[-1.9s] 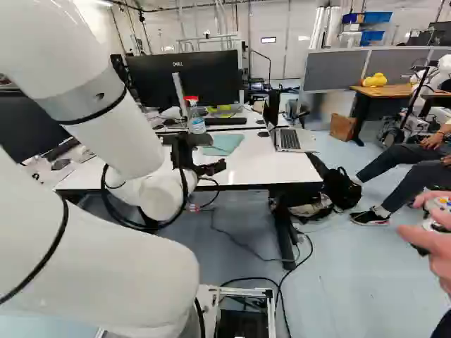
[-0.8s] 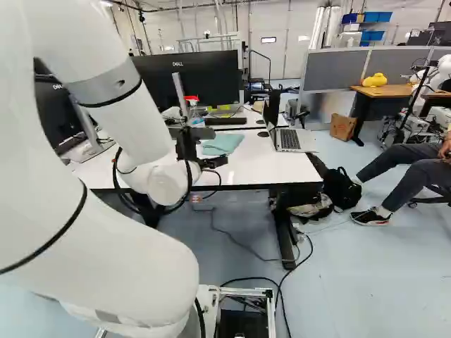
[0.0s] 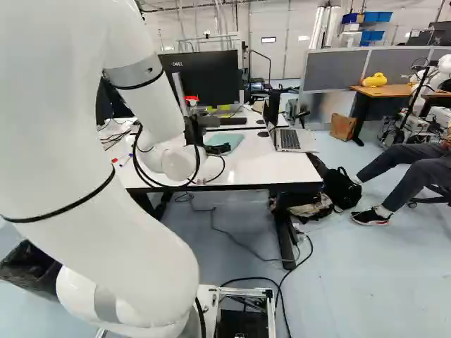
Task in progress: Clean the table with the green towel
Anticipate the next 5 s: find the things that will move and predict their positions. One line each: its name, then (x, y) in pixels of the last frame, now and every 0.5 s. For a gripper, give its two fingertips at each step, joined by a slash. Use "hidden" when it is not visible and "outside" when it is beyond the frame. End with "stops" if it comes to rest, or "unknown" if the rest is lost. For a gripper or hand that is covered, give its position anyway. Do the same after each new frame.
robot's right gripper: (200, 146)/(228, 146) (203, 135)/(230, 135) (207, 133)/(233, 133) (211, 134)/(235, 134) (214, 136)/(238, 136) (216, 139)/(239, 139) (217, 138)/(239, 139) (217, 139)/(239, 140) (217, 141)/(239, 142) (220, 142)/(236, 142) (227, 142)/(229, 142)

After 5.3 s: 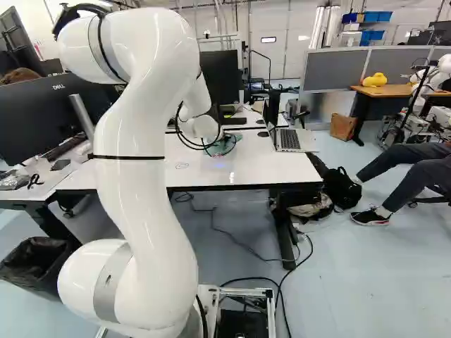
green towel: (222, 144) (221, 142) (219, 141) (216, 139) (210, 139) (202, 139) (193, 139) (184, 140) (177, 141) stops
robot's right gripper: (227, 141)/(229, 141) (227, 137)/(228, 137) (225, 136)/(227, 136) (219, 133)/(221, 133) (210, 133)/(212, 133) (201, 134)/(203, 134) (191, 135)/(193, 135) (183, 135)/(184, 135) (174, 136)/(176, 135) (173, 135)/(175, 135) (177, 135)/(179, 135)

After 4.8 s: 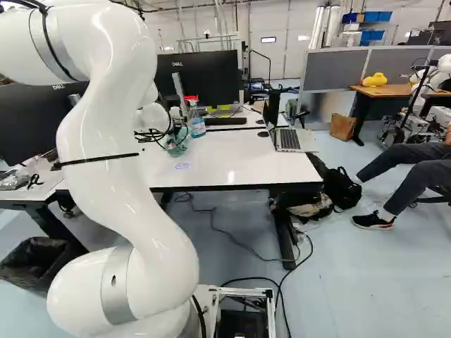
robot's right gripper: (177, 134)/(179, 134) (178, 138)/(180, 138) (179, 141)/(181, 141) (179, 144)/(181, 143) (180, 146)/(181, 146) (180, 146)/(181, 145) (178, 145)/(180, 145) (182, 142)/(184, 142) (187, 144)/(189, 144) (181, 147)/(183, 147) (174, 146)/(175, 146)

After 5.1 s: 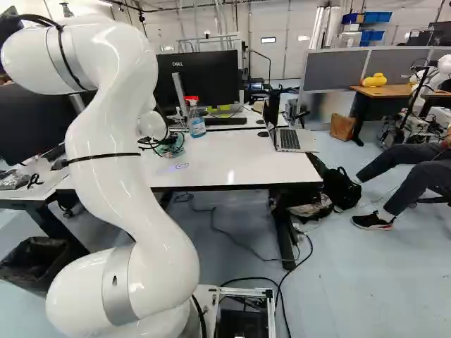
robot's right gripper: (174, 146)/(176, 146) (180, 143)/(181, 142) (186, 143)/(188, 143) (181, 147)/(183, 147) (174, 147)/(176, 146) (175, 144)/(177, 144) (174, 142)/(176, 142) (173, 141)/(175, 140) (172, 141)/(174, 140) (171, 141)/(173, 140) (174, 135)/(176, 135)

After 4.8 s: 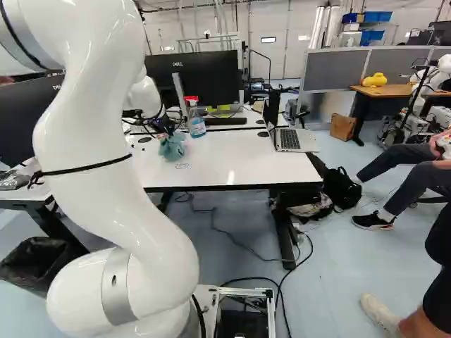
green towel: (173, 146) (173, 148) (173, 151) (176, 151) (179, 151) (182, 151) (191, 146) (194, 146) (191, 146) (187, 153) (188, 160)
robot's right gripper: (173, 137)/(174, 137) (174, 137)/(176, 137) (173, 141)/(175, 141) (174, 141)/(176, 141) (176, 141)/(178, 141) (183, 140)/(185, 140) (192, 137)/(194, 137) (195, 138)/(197, 138) (191, 137)/(193, 137) (186, 143)/(189, 143) (187, 152)/(189, 152)

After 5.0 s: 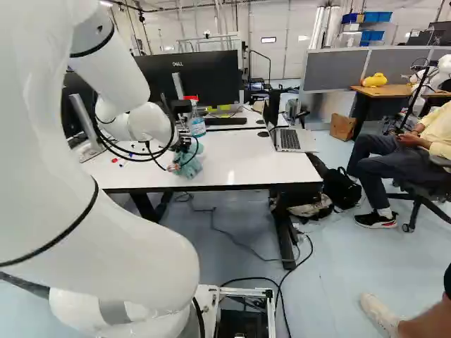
green towel: (188, 160) (189, 162) (189, 163) (188, 164) (188, 164) (187, 165) (188, 164) (186, 159) (181, 162) (181, 166) (183, 169)
robot's right gripper: (187, 152)/(189, 152) (189, 159)/(191, 159) (189, 160)/(191, 160) (189, 162)/(191, 162) (189, 166)/(191, 166) (189, 166)/(191, 166) (189, 165)/(191, 165) (186, 160)/(188, 160) (177, 163)/(179, 163) (177, 169)/(179, 168) (186, 171)/(188, 170)

